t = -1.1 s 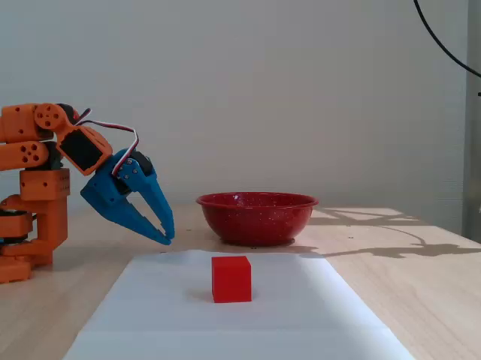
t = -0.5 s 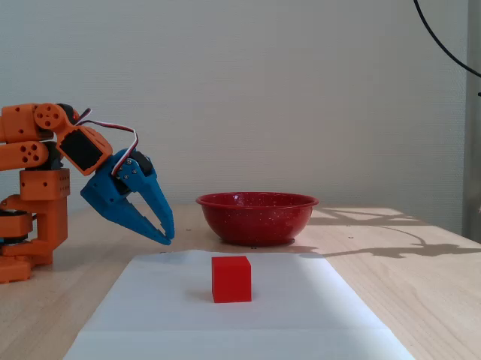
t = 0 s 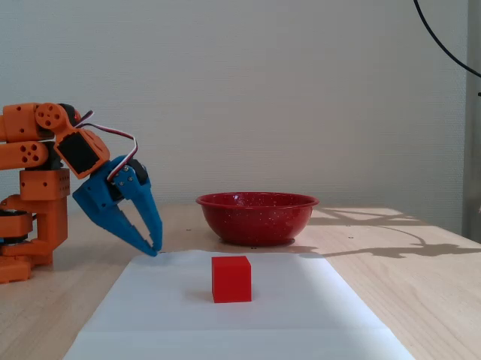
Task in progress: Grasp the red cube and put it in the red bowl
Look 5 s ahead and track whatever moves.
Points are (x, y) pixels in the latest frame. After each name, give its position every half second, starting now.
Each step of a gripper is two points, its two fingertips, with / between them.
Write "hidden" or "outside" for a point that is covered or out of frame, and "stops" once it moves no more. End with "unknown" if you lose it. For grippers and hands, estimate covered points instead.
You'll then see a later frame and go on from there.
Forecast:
red cube: (232, 279) (232, 279) (232, 279) (232, 279) (232, 279) (232, 279) (229, 279) (228, 258) (234, 204) (240, 150) (243, 133)
blue gripper: (155, 254)/(159, 249) (144, 228)/(149, 223) (161, 234)/(202, 218) (179, 241)/(256, 213) (197, 247)/(310, 209) (196, 278)/(308, 240) (200, 295)/(284, 272) (208, 274)/(250, 271) (218, 220)/(253, 213) (228, 167)/(256, 155) (232, 167)/(258, 153)

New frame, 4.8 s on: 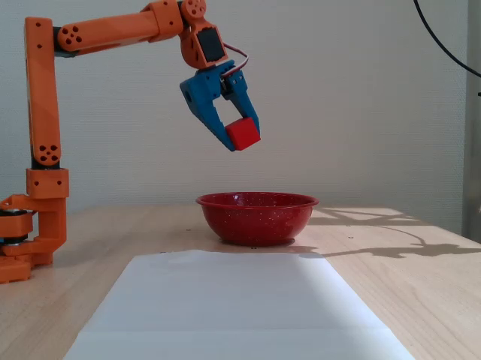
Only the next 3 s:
blue gripper: (233, 150)/(259, 136) (231, 192)/(257, 179) (234, 183)/(251, 173) (214, 147)/(222, 139) (192, 181)/(195, 173) (197, 215)/(199, 208) (168, 245)/(171, 239)

